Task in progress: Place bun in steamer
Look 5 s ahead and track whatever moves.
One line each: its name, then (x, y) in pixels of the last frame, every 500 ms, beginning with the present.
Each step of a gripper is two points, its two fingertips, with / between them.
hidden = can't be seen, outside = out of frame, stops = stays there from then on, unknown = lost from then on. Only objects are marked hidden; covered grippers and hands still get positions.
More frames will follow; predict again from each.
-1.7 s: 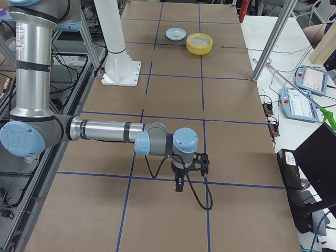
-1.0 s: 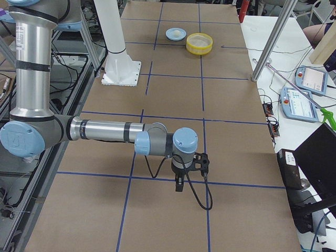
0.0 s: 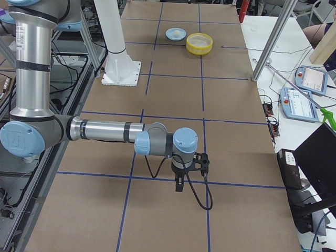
white bun: (176, 34) (176, 34) (176, 34) (176, 34) (176, 34) (176, 34) (176, 34) (176, 34) (179, 33) (188, 30) (196, 29)
right gripper: outside outside (176, 29)/(176, 26) (175, 32)/(175, 30) (176, 34)/(176, 31) (177, 36)/(177, 33) (177, 36)/(177, 33) (177, 36)/(177, 33) (179, 35)/(179, 32) (188, 32)/(188, 29) (196, 31)/(196, 29)

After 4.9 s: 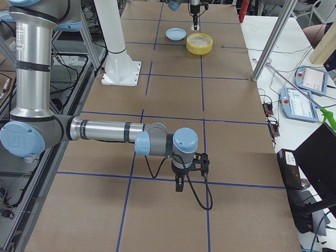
white bun: (195, 28) (196, 32) (197, 37) (198, 42) stops
right gripper: (195, 29)/(195, 27) (197, 34)/(197, 32) (198, 39)/(198, 36) (199, 43)/(199, 41) (199, 44)/(199, 41) (198, 44)/(198, 41) (201, 41)/(201, 38) (202, 39)/(202, 37) outside outside outside

